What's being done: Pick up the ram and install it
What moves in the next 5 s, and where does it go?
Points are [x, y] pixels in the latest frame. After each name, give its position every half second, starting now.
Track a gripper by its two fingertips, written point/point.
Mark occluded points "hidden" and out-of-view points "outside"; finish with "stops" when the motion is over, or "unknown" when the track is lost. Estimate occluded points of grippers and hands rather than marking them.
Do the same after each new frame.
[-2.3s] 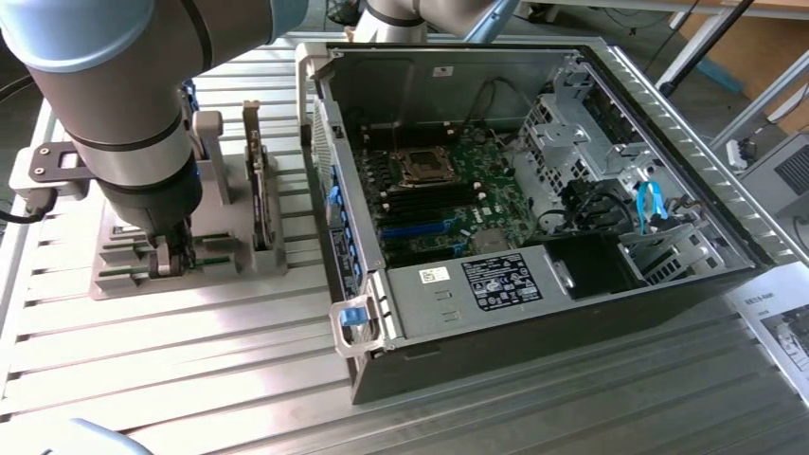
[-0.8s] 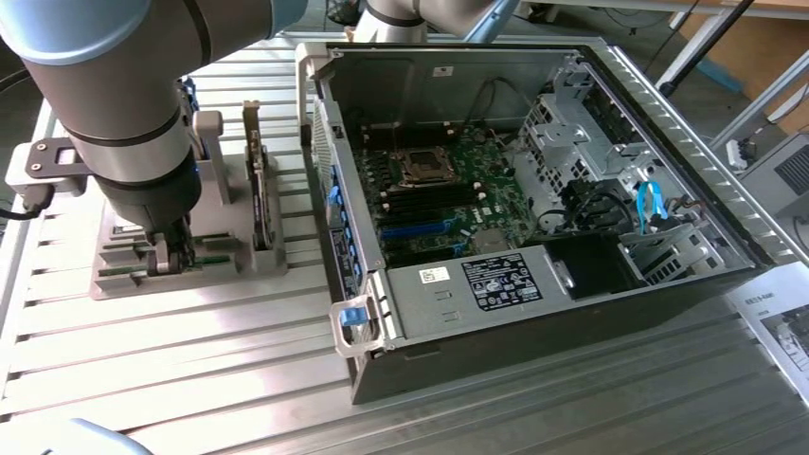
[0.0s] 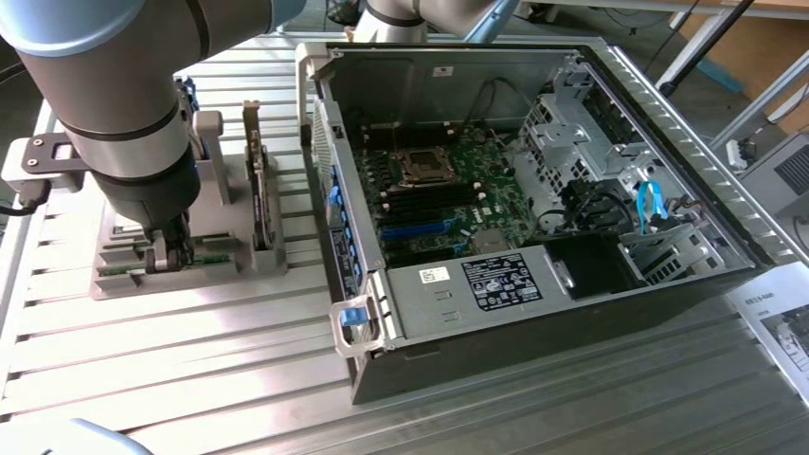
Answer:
green RAM stick: [164, 265] [164, 265] [164, 265] [164, 265] [164, 265] [163, 264] [162, 263] [161, 260] [159, 257] [157, 254] [155, 250]
black two-finger gripper: [186, 264]/[186, 259] [186, 264]/[186, 259] [186, 264]/[186, 259] [186, 264]/[186, 259] [186, 264]/[186, 259] [185, 262]/[185, 257] [184, 260]/[184, 255] [182, 258]/[182, 253] [180, 255]/[180, 250] [179, 252]/[179, 247] [176, 247]/[176, 242]

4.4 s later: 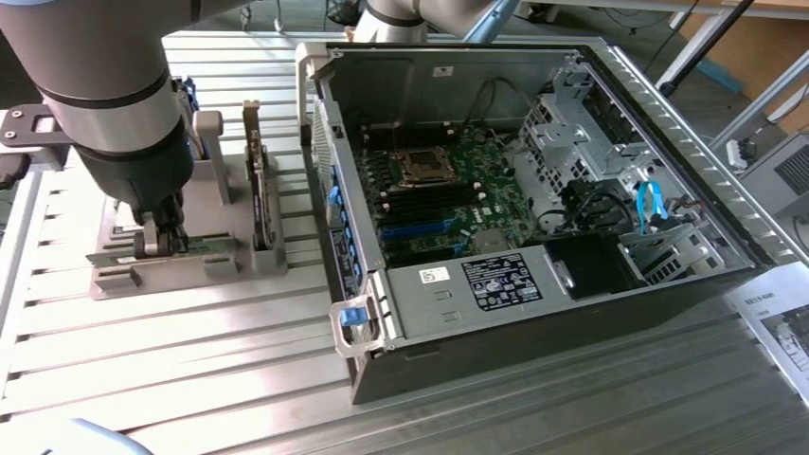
green RAM stick: [158, 255] [155, 251] [152, 246] [149, 241] [145, 236] [140, 229] [134, 220] [129, 213] [124, 206] [120, 199] [115, 192]
black two-finger gripper: [180, 253]/[180, 248] [177, 248]/[177, 243] [174, 243]/[174, 238] [171, 238]/[172, 233] [167, 232]/[168, 227] [162, 226]/[164, 221] [158, 218]/[159, 213] [154, 210]/[155, 205] [150, 203]/[151, 198] [146, 196]/[147, 191] [142, 188]/[143, 183]

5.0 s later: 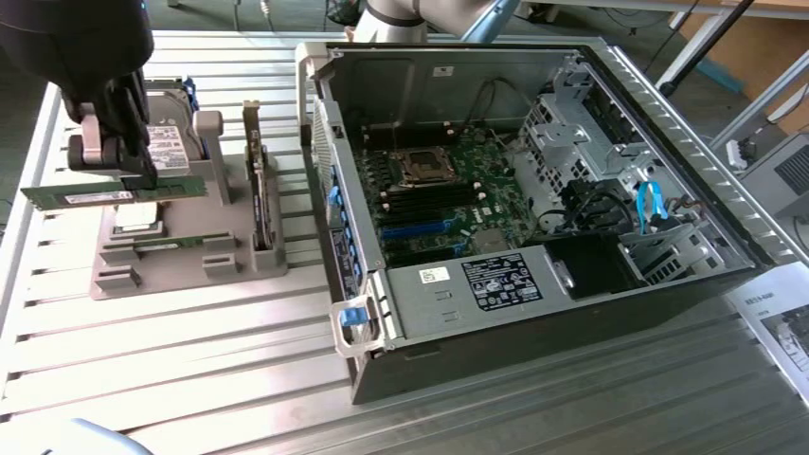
green RAM stick: [115, 192] [110, 185] [105, 179] [101, 172] [96, 166] [95, 164] [96, 164] [101, 163] [113, 162] [128, 161] [144, 161]
black two-finger gripper: [142, 188]/[143, 183] [137, 181]/[139, 176] [133, 174]/[134, 169] [129, 168]/[130, 163] [125, 161]/[126, 156] [124, 159]/[125, 154] [126, 159]/[127, 154] [131, 158]/[132, 153] [142, 157]/[143, 152] [157, 156]/[158, 151] [173, 155]/[174, 150]

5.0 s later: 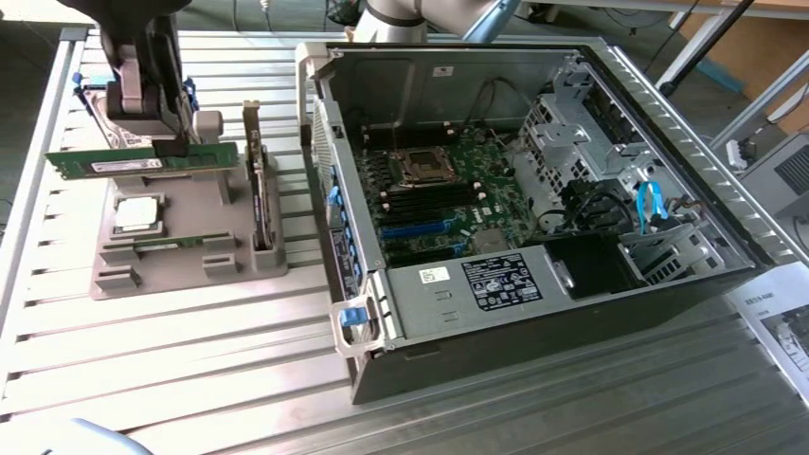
green RAM stick: [144, 161] [160, 159] [177, 157] [193, 157] [213, 156] [233, 154] [252, 153] [272, 152] [295, 150] [315, 148] [351, 145]
black two-finger gripper: [173, 155]/[174, 150] [188, 155]/[189, 150] [203, 153]/[205, 148] [220, 152]/[221, 147] [240, 150]/[240, 145] [259, 149]/[260, 144] [279, 148]/[279, 143] [298, 147]/[298, 142] [321, 145]/[321, 140] [342, 144]/[342, 138] [376, 141]/[376, 136]

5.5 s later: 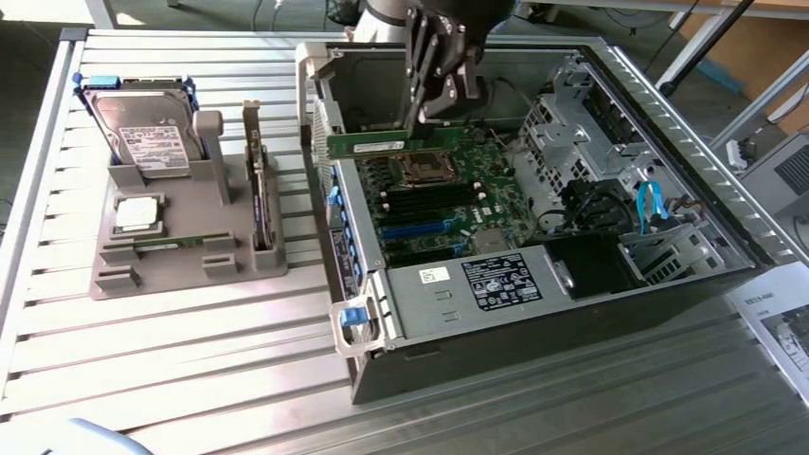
green RAM stick: [397, 142] [414, 140] [427, 139] [444, 138] [459, 136] [466, 136] [473, 135] [480, 134] [479, 129] [475, 123] [471, 116]
black two-finger gripper: [420, 138]/[418, 133] [436, 136]/[435, 131] [450, 135]/[449, 130] [466, 134]/[465, 129] [482, 133]/[481, 128] [489, 132]/[488, 127] [496, 131]/[495, 126] [503, 130]/[502, 125] [501, 125]/[500, 120] [498, 119]/[496, 114] [494, 112]/[492, 107]

